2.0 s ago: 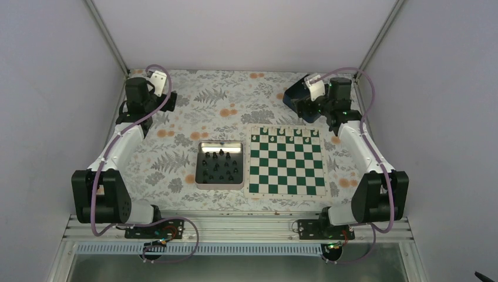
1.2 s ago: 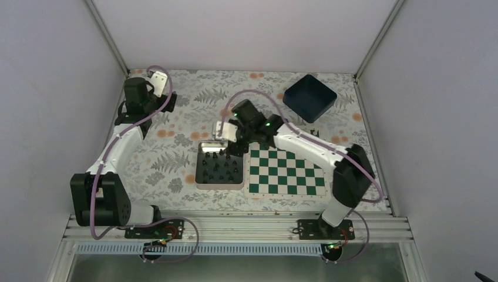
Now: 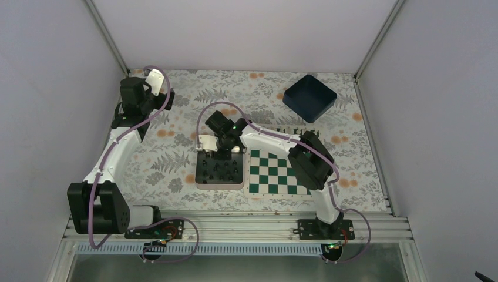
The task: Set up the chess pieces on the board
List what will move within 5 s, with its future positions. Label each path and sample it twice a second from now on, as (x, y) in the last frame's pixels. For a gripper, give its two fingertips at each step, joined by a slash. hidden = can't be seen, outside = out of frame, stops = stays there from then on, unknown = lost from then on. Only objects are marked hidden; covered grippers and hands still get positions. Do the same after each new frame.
robot's right gripper: (214, 157)/(214, 150) (213, 156)/(214, 149) (212, 154)/(212, 149) (214, 156)/(214, 152) (216, 148)/(216, 146) (271, 151)/(272, 149) (284, 178)/(284, 176) (282, 184)/(283, 182) stops

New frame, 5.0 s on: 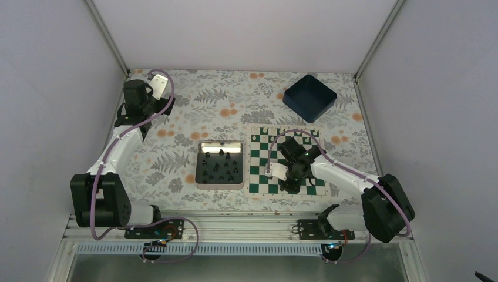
robot's right gripper: (281, 187)/(282, 185) (282, 193)/(284, 183) (259, 161)/(261, 149) (229, 160)/(230, 150) (227, 160)/(228, 149) (226, 158)/(227, 152) (226, 155)/(227, 153) (254, 140)/(255, 138) (291, 177)/(291, 175) (293, 186)/(294, 184) (291, 188)/(292, 186)

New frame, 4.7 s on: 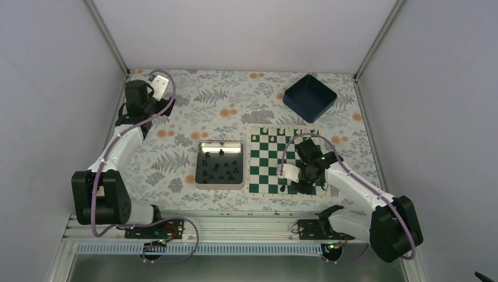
robot's right gripper: (292, 186)/(293, 185) (291, 189)/(291, 187) (291, 190)/(292, 184) (282, 159)/(284, 148) (229, 149)/(230, 140) (220, 153)/(221, 145) (220, 155)/(221, 146) (220, 153)/(220, 150) (229, 140)/(229, 139) (304, 163)/(305, 162) (312, 189)/(312, 188)

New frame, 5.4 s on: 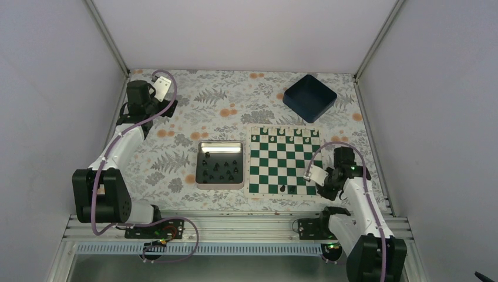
robot's right gripper: (319, 188)/(319, 187) (318, 188)/(319, 187) (315, 188)/(316, 186) (306, 187)/(306, 185) (302, 188)/(302, 186) (301, 189)/(301, 186) (301, 188)/(303, 179) (282, 146)/(283, 135) (221, 155)/(221, 146) (209, 158)/(208, 150) (206, 158)/(206, 150)

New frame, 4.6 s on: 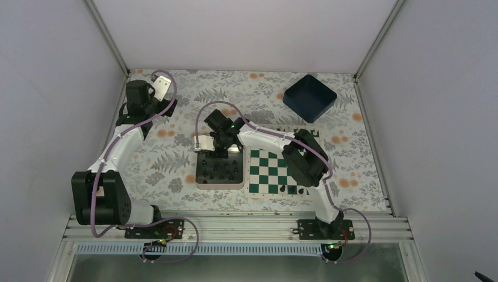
black chess piece: (208, 155) (208, 155) (209, 154) hidden hidden hidden hidden (310, 190) (310, 190) (310, 190) hidden
robot's right gripper: (208, 159)/(208, 151) (206, 157)/(205, 150) (207, 154)/(207, 152) (269, 145)/(270, 143) (307, 184)/(307, 183) (311, 189)/(311, 188) (310, 189)/(310, 187) (310, 190)/(313, 182) (270, 134)/(271, 122) (211, 154)/(210, 144) (205, 162)/(204, 154)

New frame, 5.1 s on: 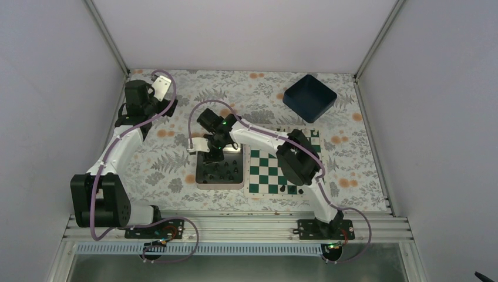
robot's right gripper: (204, 164)/(203, 155) (202, 164)/(201, 156) (203, 164)/(203, 161) (209, 151)/(208, 148) (297, 139)/(298, 136) (324, 173)/(326, 171) (320, 187)/(321, 184) (318, 192)/(319, 189) (319, 190)/(320, 188) (318, 191)/(321, 186) (322, 182)/(325, 174)

